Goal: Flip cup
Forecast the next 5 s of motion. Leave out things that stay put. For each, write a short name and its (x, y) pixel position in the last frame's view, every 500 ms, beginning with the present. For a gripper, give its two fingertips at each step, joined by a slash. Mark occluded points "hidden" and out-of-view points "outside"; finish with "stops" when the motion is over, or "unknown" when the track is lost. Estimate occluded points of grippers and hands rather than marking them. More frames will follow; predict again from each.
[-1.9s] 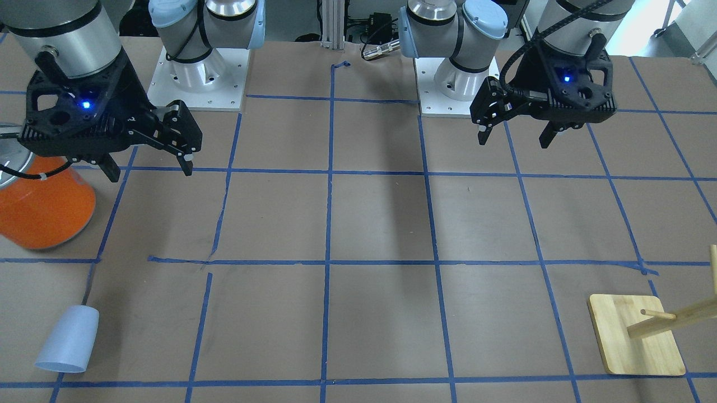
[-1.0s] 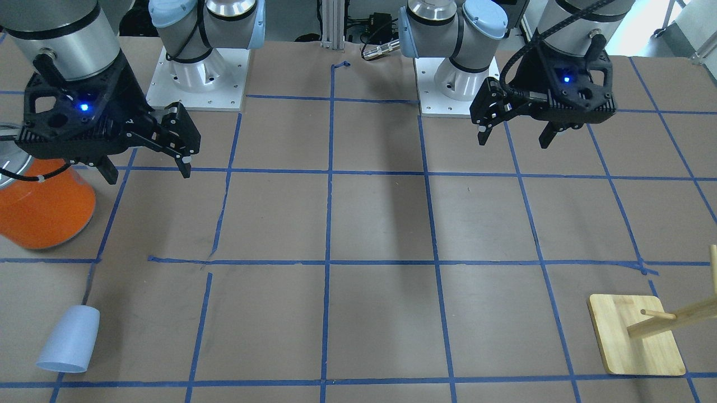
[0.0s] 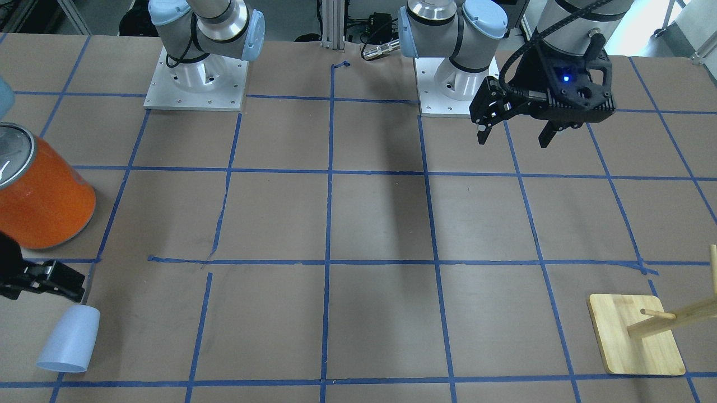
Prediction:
light blue cup: (69, 339) (69, 339) (72, 339) (75, 338) (78, 338) (180, 323) (265, 309) (316, 297) (342, 287) (349, 281) (355, 274)
robot's right gripper: (80, 291)/(22, 289) (77, 330)/(25, 329) (86, 342)/(38, 342) (94, 348)/(48, 347) (98, 347)/(57, 348) (181, 331)/(137, 341) (304, 306)/(263, 317) (348, 291)/(315, 312) (362, 271)/(349, 303) (359, 265)/(364, 299) (358, 254)/(367, 286)

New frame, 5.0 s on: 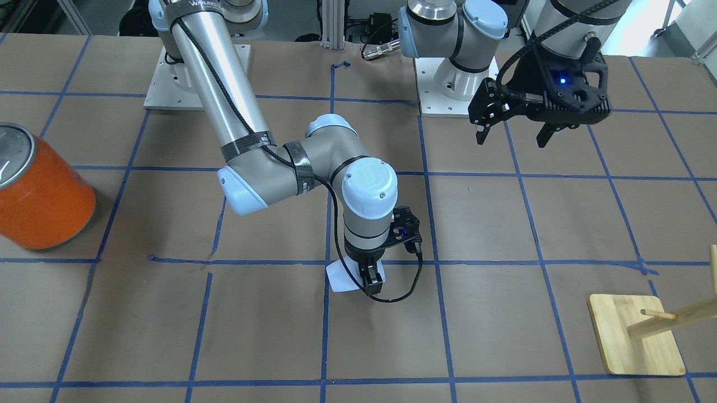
robot's left gripper: (536, 145)/(480, 142) (536, 145)/(480, 142) (533, 145)/(478, 142) (528, 142)/(473, 136) (507, 163)/(460, 154) (448, 209)/(416, 194) (412, 233)/(389, 222) (400, 251)/(382, 243) (386, 264)/(366, 258) (376, 265)/(358, 263) (361, 265)/(355, 264)
robot's right gripper: (358, 255)/(367, 286) (357, 252)/(367, 286) (354, 237)/(364, 276) (305, 180)/(304, 224) (249, 126)/(220, 166) (228, 123)/(174, 147) (225, 128)/(164, 130) stops

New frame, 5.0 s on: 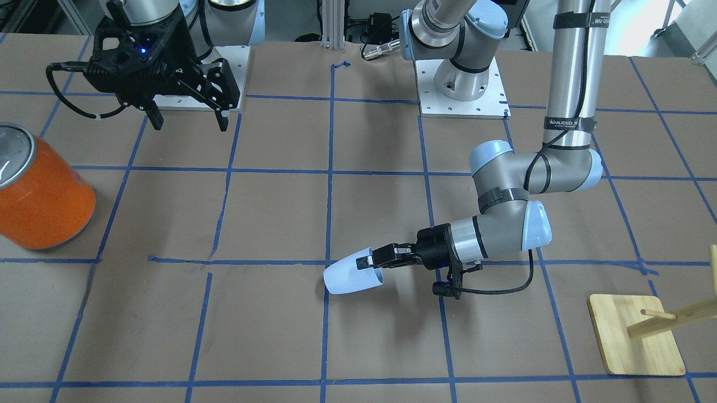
light blue cup: (354, 273) (354, 273) (378, 285) (445, 301) (515, 313) (521, 321) stops
robot's left gripper: (361, 265)/(355, 264) (360, 266)/(359, 266) (375, 277)/(374, 277) (431, 290)/(429, 291) (505, 303)/(503, 303) (523, 314)/(521, 314) (512, 314)/(509, 313) (506, 314)/(485, 311) (523, 290)/(479, 283) (528, 208)/(477, 202) (535, 127)/(480, 122)

